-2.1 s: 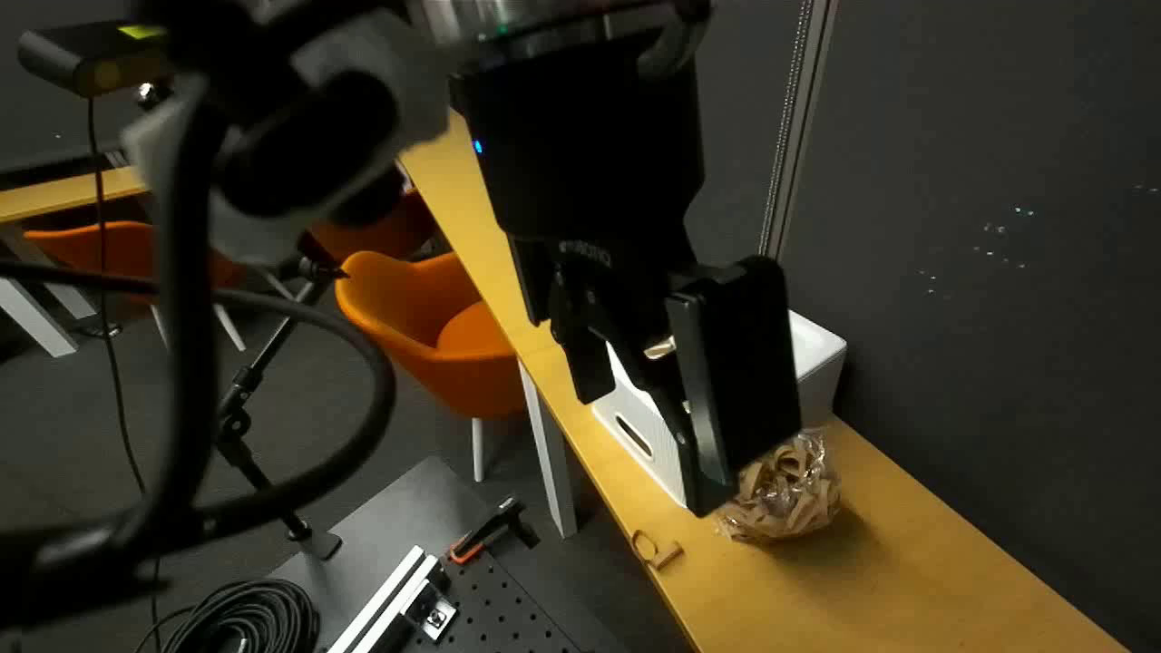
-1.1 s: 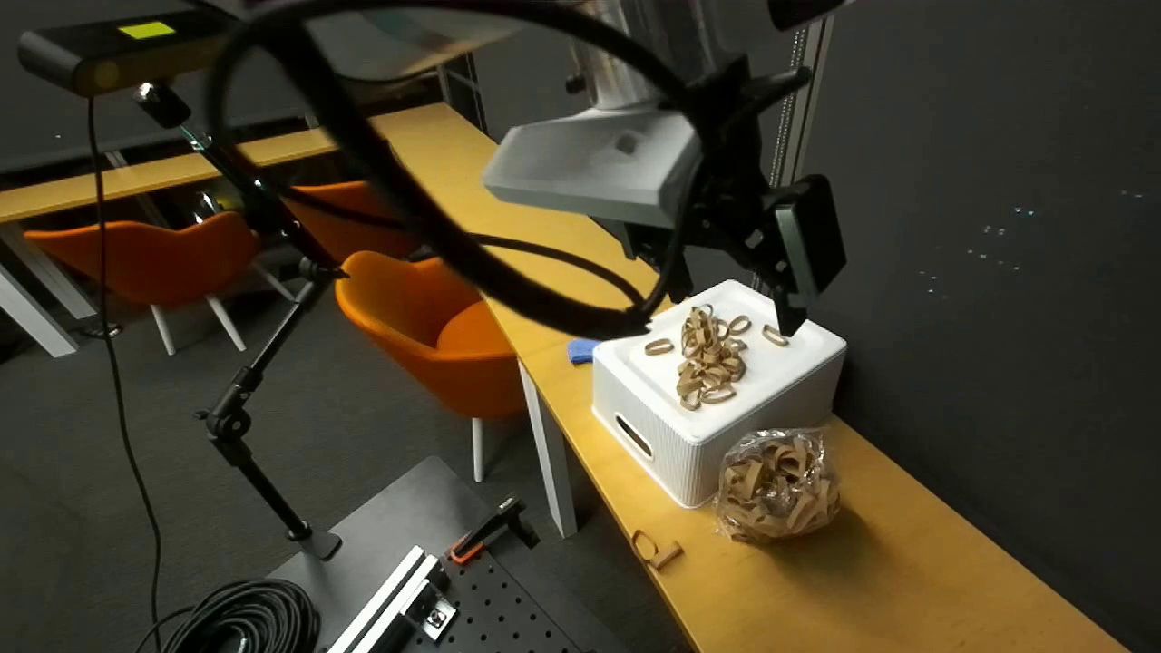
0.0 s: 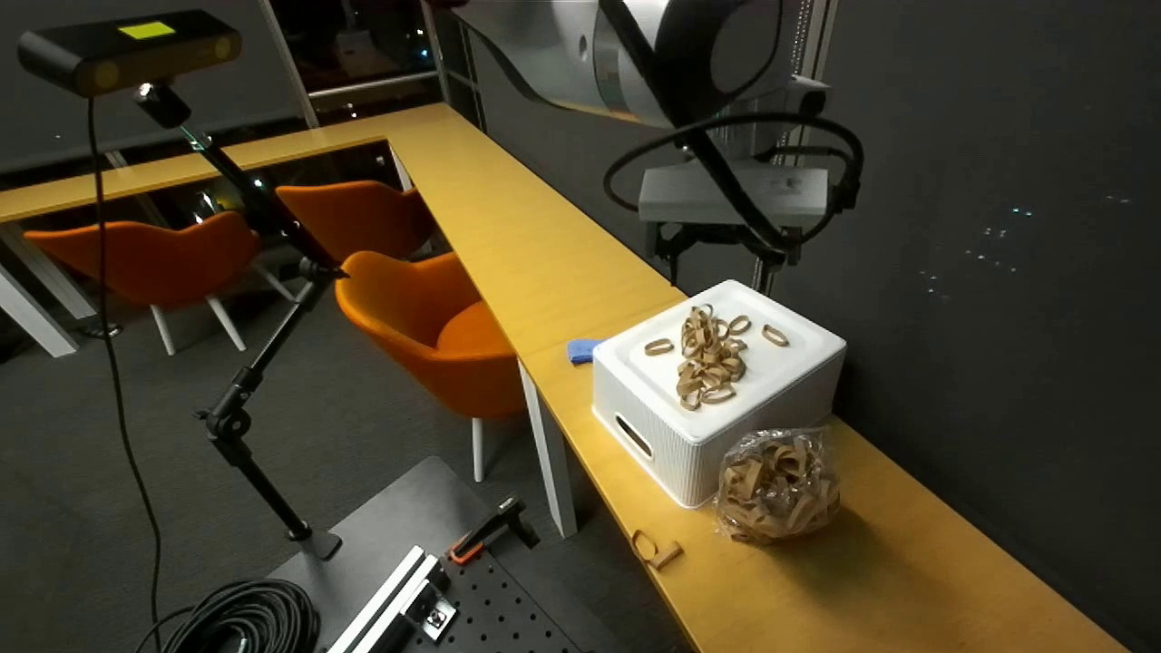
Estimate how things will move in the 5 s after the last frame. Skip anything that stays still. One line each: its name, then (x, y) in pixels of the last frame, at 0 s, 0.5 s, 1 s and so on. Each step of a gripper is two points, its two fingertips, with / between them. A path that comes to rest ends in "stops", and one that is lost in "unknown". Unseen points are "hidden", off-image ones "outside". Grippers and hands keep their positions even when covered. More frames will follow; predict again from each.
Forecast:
bunch of tan rubber bands: (711, 348) (711, 348) (711, 348) (711, 348) (711, 348) (711, 348) (711, 348) (711, 348) (725, 341) (753, 326) (766, 324)
gripper: (760, 287)/(680, 283) (753, 356)/(679, 349) (752, 357)/(680, 352) (742, 345)/(680, 343) (758, 348)/(702, 348) (750, 354)/(697, 352) (733, 349)/(682, 347) (721, 352)/(691, 352) (714, 351)/(710, 351) (759, 326)/(755, 326) (775, 324)/(771, 324)

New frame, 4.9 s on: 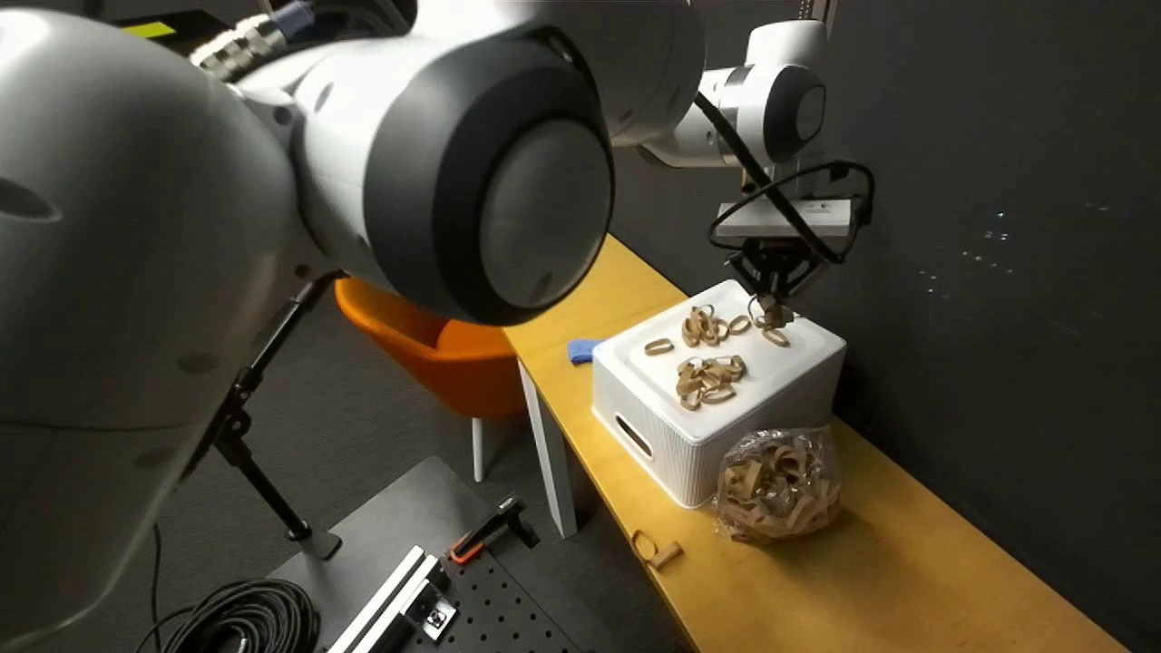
bunch of tan rubber bands: (771, 316) (754, 348) (771, 432) hidden hidden (776, 466) (770, 467) (766, 471) (767, 477) hidden (766, 483)
gripper: (776, 319)/(771, 319) (758, 355)/(754, 354) (777, 452)/(773, 450) (814, 553)/(809, 550) (782, 494)/(778, 491) (795, 468)/(790, 465) (781, 450)/(777, 449) (769, 452)/(765, 450) (775, 482)/(771, 480) (763, 489)/(759, 487) (759, 474)/(755, 472)

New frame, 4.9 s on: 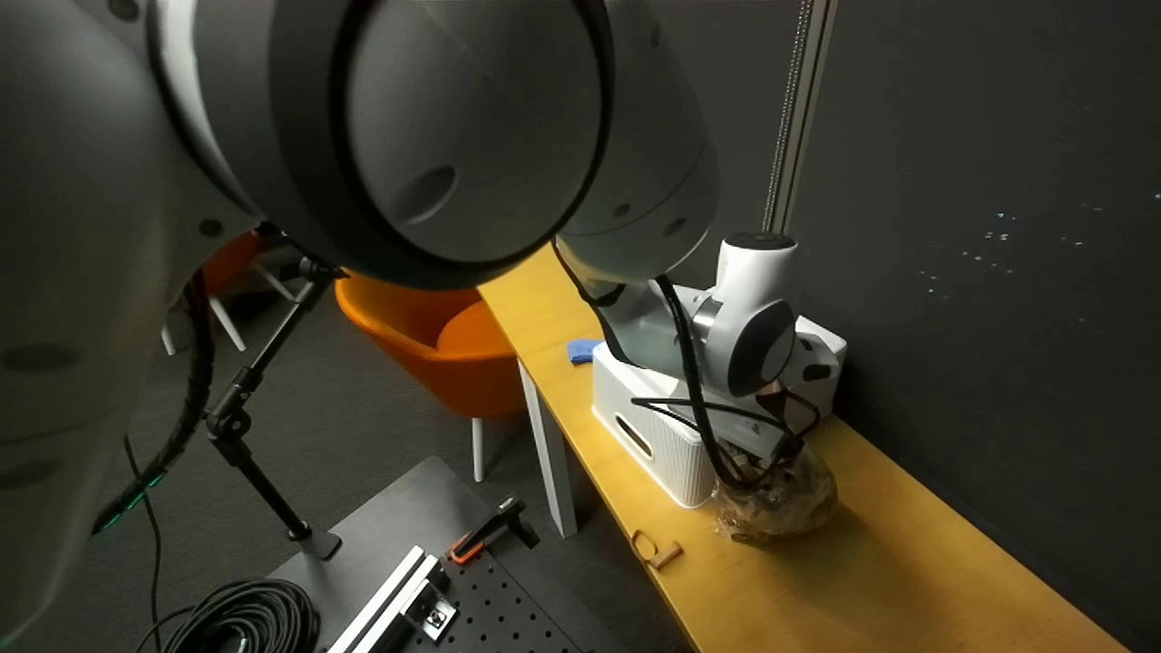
bunch of tan rubber bands: hidden (706, 383) (706, 383) (706, 383) (706, 383) (706, 383) (706, 382) (712, 380) (722, 380) (732, 379) (750, 429)
gripper: (752, 472)/(748, 470) (782, 479)/(762, 469) (800, 450)/(747, 427) (779, 400)/(720, 376) (742, 386)/(687, 367) (734, 389)/(681, 373) (718, 386)/(693, 378) (709, 375)/(706, 375) (742, 354)/(739, 353) (748, 363)/(745, 363) (758, 418)/(754, 417)

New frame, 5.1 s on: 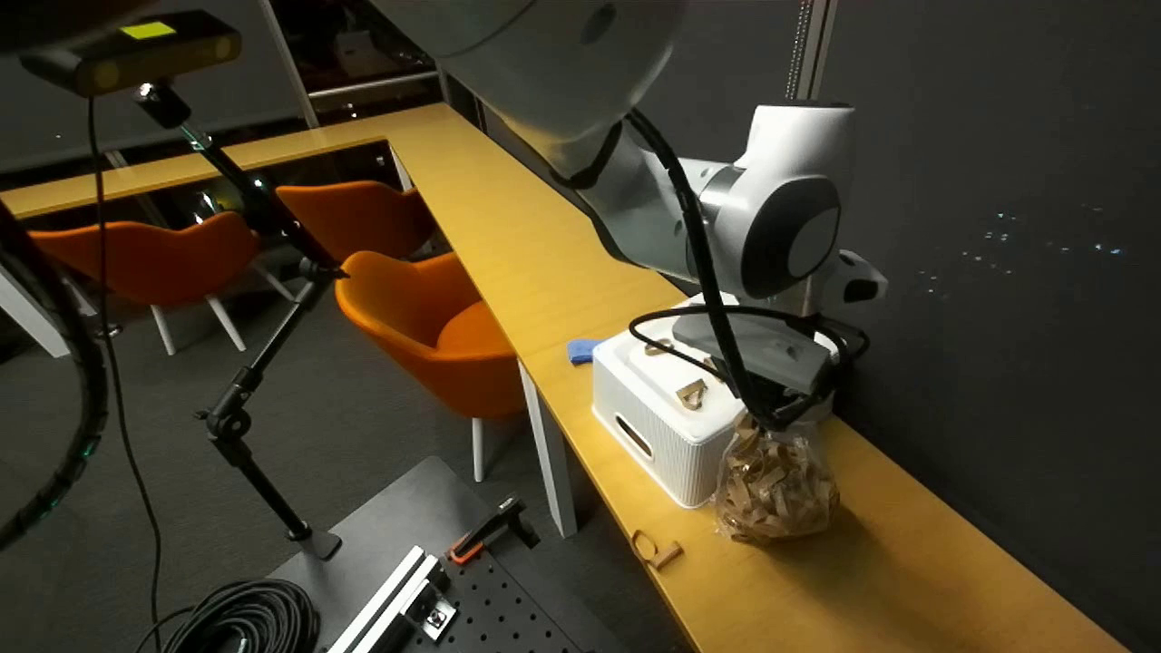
bunch of tan rubber bands: (753, 437) (777, 471) (776, 467) (771, 461) stops
gripper: (763, 427)/(760, 426) (784, 472)/(781, 470) (785, 456)/(782, 455) (792, 431)/(758, 417) (773, 379)/(713, 360) (767, 357)/(709, 344) (752, 336)/(700, 329) (742, 327)/(692, 322) (730, 332)/(681, 327) (724, 336)/(689, 334) (710, 333)/(704, 332)

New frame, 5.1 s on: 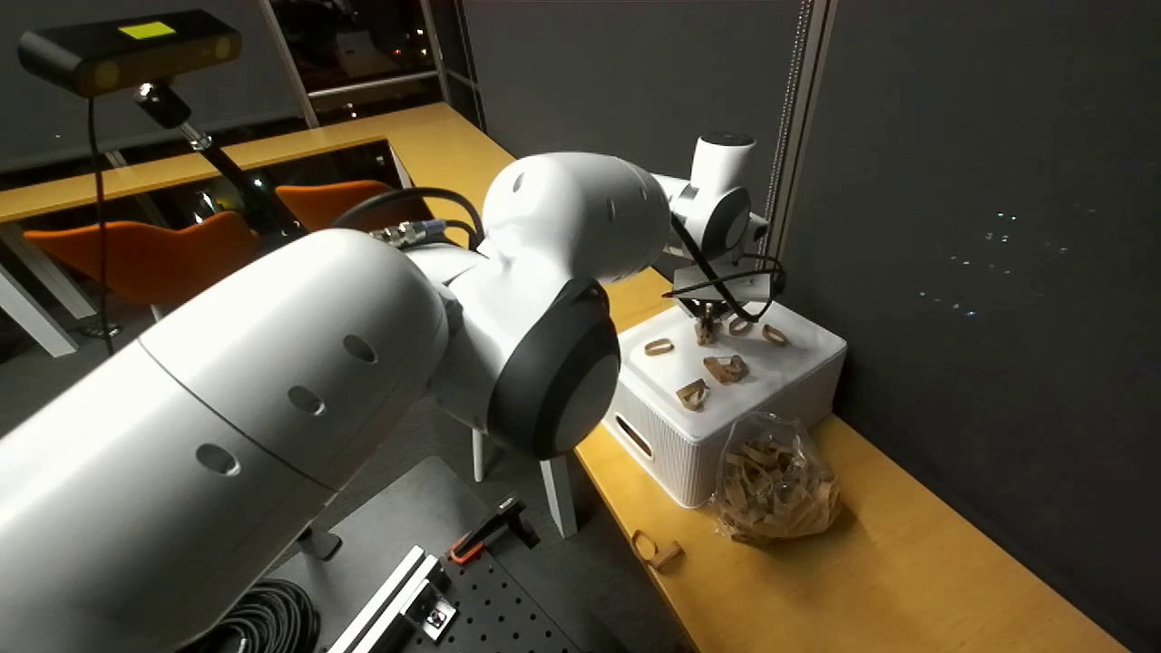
bunch of tan rubber bands: (706, 330) (723, 319) (737, 314) (739, 348) (741, 403) (733, 467) (740, 481) (742, 472) (739, 476) (729, 484) (729, 484)
gripper: (709, 330)/(705, 330) (727, 314)/(724, 313) (748, 310)/(745, 309) (747, 348)/(743, 347) (762, 398)/(758, 396) (748, 471)/(743, 468) (765, 479)/(761, 477) (768, 454)/(764, 452) (777, 439)/(746, 427) (760, 403)/(703, 382) (796, 364)/(736, 349)

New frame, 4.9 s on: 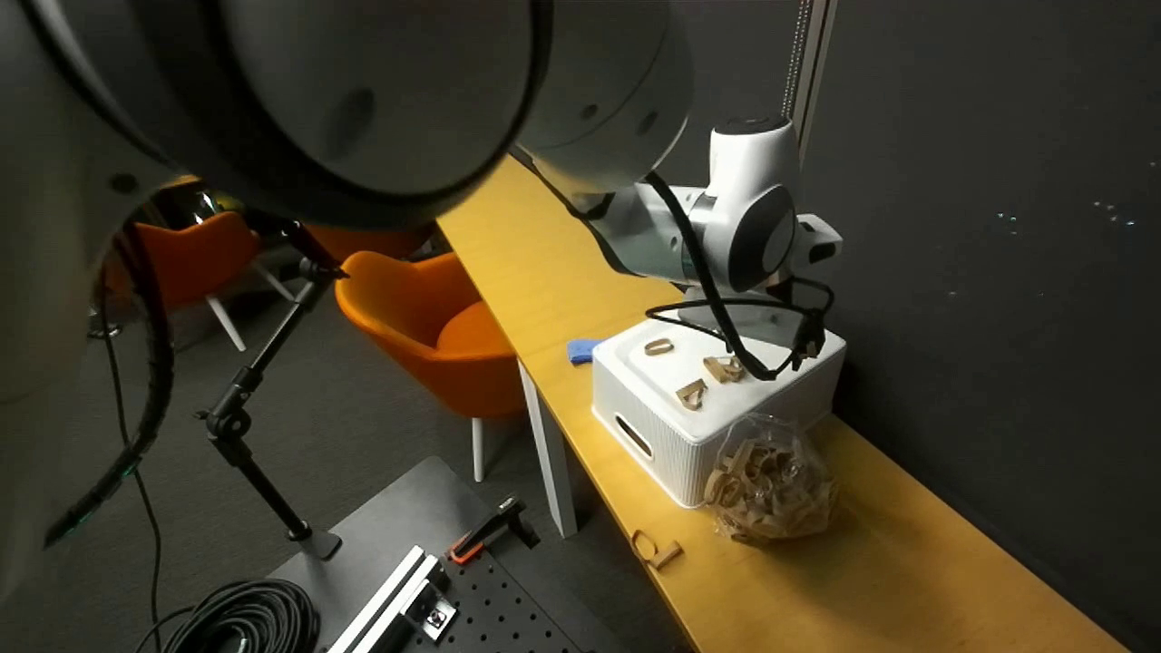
small clump of tan rubber bands: hidden (708, 317) (708, 317) (708, 317) (708, 318) (709, 318) (711, 319) (725, 310) (723, 307) (710, 327) (707, 364)
gripper: (793, 366)/(733, 350) (780, 350)/(727, 336) (768, 342)/(719, 331) (750, 332)/(703, 323) (741, 328)/(695, 321) (730, 327)/(706, 323) (715, 317)/(714, 317) (733, 306)/(732, 306) (733, 301)/(733, 301) (716, 314)/(715, 314) (721, 359)/(720, 359)

